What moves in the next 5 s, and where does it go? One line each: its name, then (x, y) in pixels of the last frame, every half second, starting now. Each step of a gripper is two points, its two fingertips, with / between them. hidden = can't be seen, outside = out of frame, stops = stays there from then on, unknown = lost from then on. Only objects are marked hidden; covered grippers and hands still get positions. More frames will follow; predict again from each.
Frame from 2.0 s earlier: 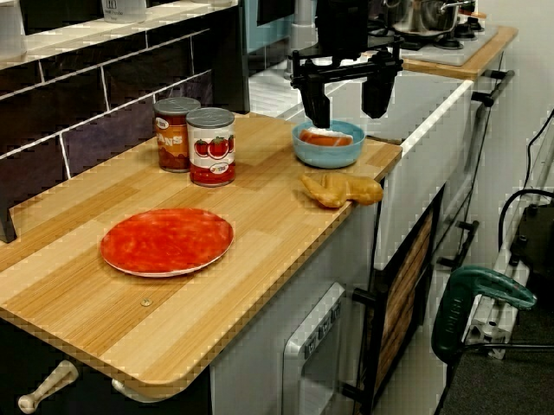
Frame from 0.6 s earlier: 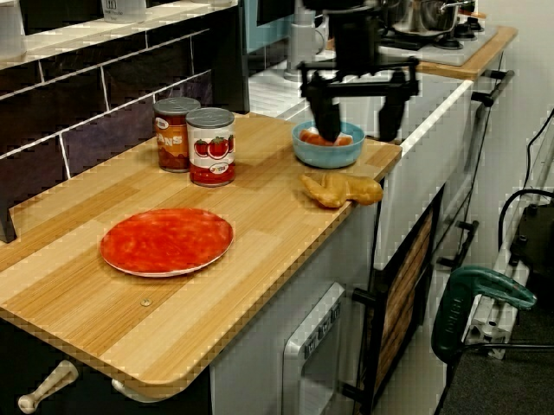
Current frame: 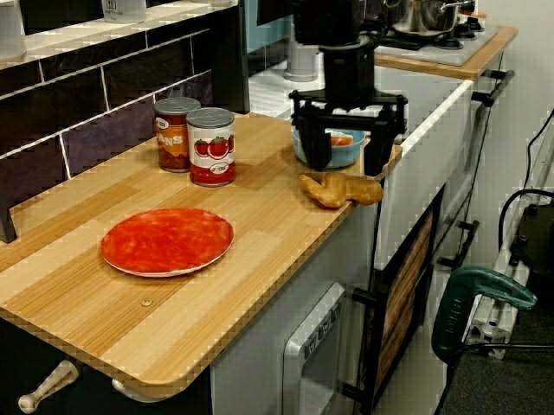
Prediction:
black robot gripper: (319, 169)/(372, 174) (315, 173)/(369, 177) (312, 177)/(366, 180) (309, 175)/(364, 177) (307, 169)/(363, 169) (320, 128)/(376, 119) (333, 117)/(378, 100) (336, 121)/(372, 101) (331, 129)/(361, 110) (327, 136)/(356, 117) (323, 144)/(352, 124)

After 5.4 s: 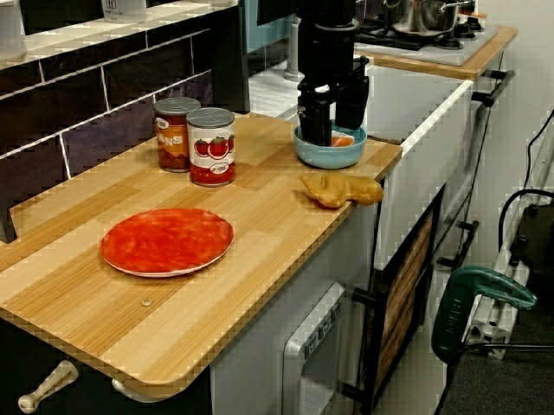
salmon sushi toy: (328, 139) (330, 139) (330, 129) (325, 107) (321, 85) (304, 93) (278, 121) (252, 150) (235, 173) (230, 184) (225, 192)
black robot gripper: (319, 150)/(348, 130) (319, 150)/(345, 133) (317, 141)/(343, 127) (310, 121)/(341, 105) (303, 101)/(339, 82) (284, 111)/(323, 91) (256, 140)/(298, 121) (229, 170)/(273, 150) (210, 194)/(255, 172) (206, 204)/(249, 180) (202, 212)/(242, 185)

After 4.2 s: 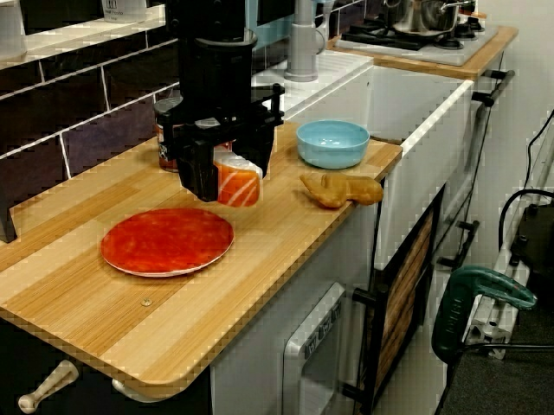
salmon sushi toy: (233, 179) (228, 187) (223, 195) (201, 206) (189, 217) (182, 228) (178, 235) stops
black robot gripper: (208, 200)/(253, 177) (204, 207)/(246, 182) (201, 215)/(239, 187) (178, 226)/(216, 196) (164, 226)/(205, 197) (157, 224)/(201, 195) (146, 227)/(195, 199) (132, 240)/(184, 210) (117, 253)/(173, 220) (106, 269)/(165, 237) (97, 289)/(159, 256)

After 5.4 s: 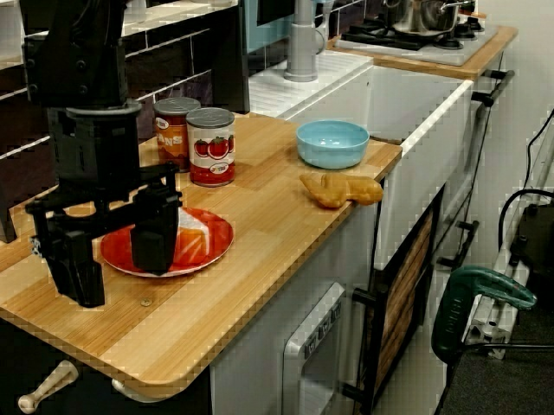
salmon sushi toy: (178, 235) (178, 235) (178, 235) (183, 233) (190, 229) (198, 225) (203, 220) (210, 214) (223, 209) (236, 204) (249, 199)
red plate: (167, 242) (167, 242) (167, 242) (172, 239) (180, 235) (188, 230) (195, 225) (203, 219) (217, 214) (231, 208) (246, 202)
black robot gripper: (90, 304)/(154, 272) (99, 320)/(154, 289) (113, 314)/(139, 301) (122, 305)/(135, 298) (127, 294)/(141, 287) (132, 284)/(145, 276) (136, 275)/(149, 267) (143, 266)/(155, 258) (163, 257)/(175, 249) (183, 248)/(194, 240) (203, 239)/(213, 231)

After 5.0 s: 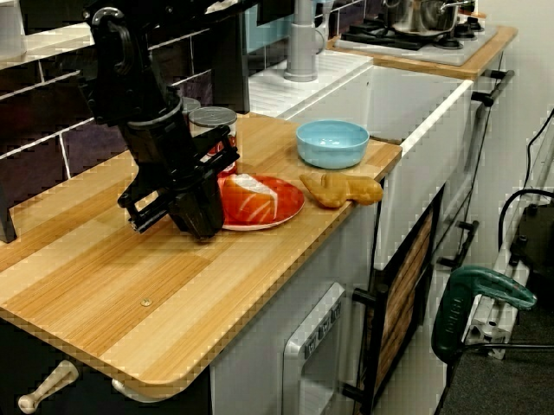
light blue bowl: (332, 144) (332, 144) (332, 144) (332, 144) (332, 144) (332, 144) (332, 144) (332, 144) (332, 143) (331, 140) (327, 132)
black robot gripper: (203, 239)/(213, 231) (195, 213)/(225, 191) (204, 180)/(248, 151) (237, 147)/(283, 122) (265, 154)/(306, 135) (293, 161)/(329, 148) (321, 169)/(352, 161) (326, 171)/(345, 167) (330, 173)/(341, 171) (332, 177)/(343, 173) (332, 166)/(342, 163)

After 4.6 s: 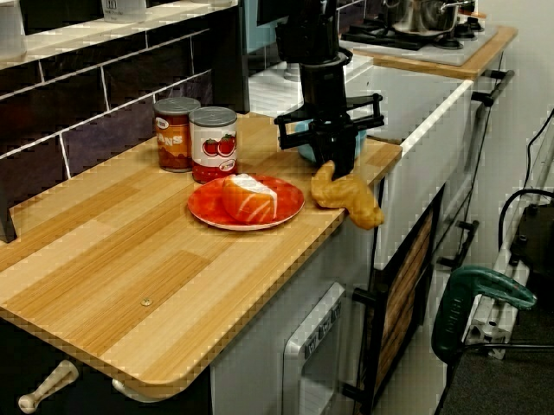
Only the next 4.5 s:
light blue bowl: (331, 140) (326, 130) (321, 119) hidden hidden hidden hidden hidden hidden hidden
black robot gripper: (332, 177)/(344, 174) (331, 164)/(342, 160) (330, 150)/(341, 146) (325, 148)/(344, 140) (317, 154)/(350, 138) (309, 159)/(354, 137) (303, 161)/(348, 138) (303, 156)/(345, 133) (305, 146)/(343, 123) (306, 137)/(342, 116)

